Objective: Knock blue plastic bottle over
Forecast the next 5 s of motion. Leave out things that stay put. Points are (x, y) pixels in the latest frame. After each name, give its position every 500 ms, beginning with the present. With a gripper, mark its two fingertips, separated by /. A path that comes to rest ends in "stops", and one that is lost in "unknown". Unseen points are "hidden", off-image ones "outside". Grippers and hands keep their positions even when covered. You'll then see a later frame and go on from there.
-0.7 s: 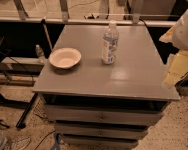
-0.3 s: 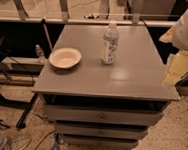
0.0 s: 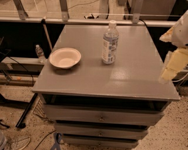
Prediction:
clear plastic bottle with blue label: (110, 45) (110, 45) (110, 45) (110, 45) (110, 45) (110, 45) (110, 45) (110, 45) (110, 45) (110, 45) (120, 46)
robot gripper with yellow fingers: (162, 81)/(160, 39) (155, 75)/(158, 37) (147, 69)/(154, 35) (138, 63)/(149, 32) (126, 57)/(142, 29) (117, 54)/(134, 28) (110, 51)/(127, 28) (105, 49)/(120, 30) (100, 46)/(114, 31) (104, 45)/(109, 37) (114, 46)/(118, 38)

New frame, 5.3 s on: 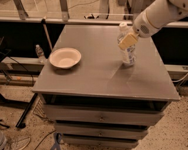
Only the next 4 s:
clear plastic bottle with blue label: (127, 46) (131, 51) (135, 56) (130, 60) (123, 63) (119, 64) (116, 64) (116, 65) (115, 65)
robot gripper with yellow fingers: (121, 47)/(124, 40) (124, 53)/(127, 45) (127, 59)/(129, 50) (121, 64)/(123, 55) (114, 68)/(116, 59) (110, 70)/(112, 60) (108, 71)/(110, 61) (108, 72)/(110, 61) (108, 76)/(109, 56)

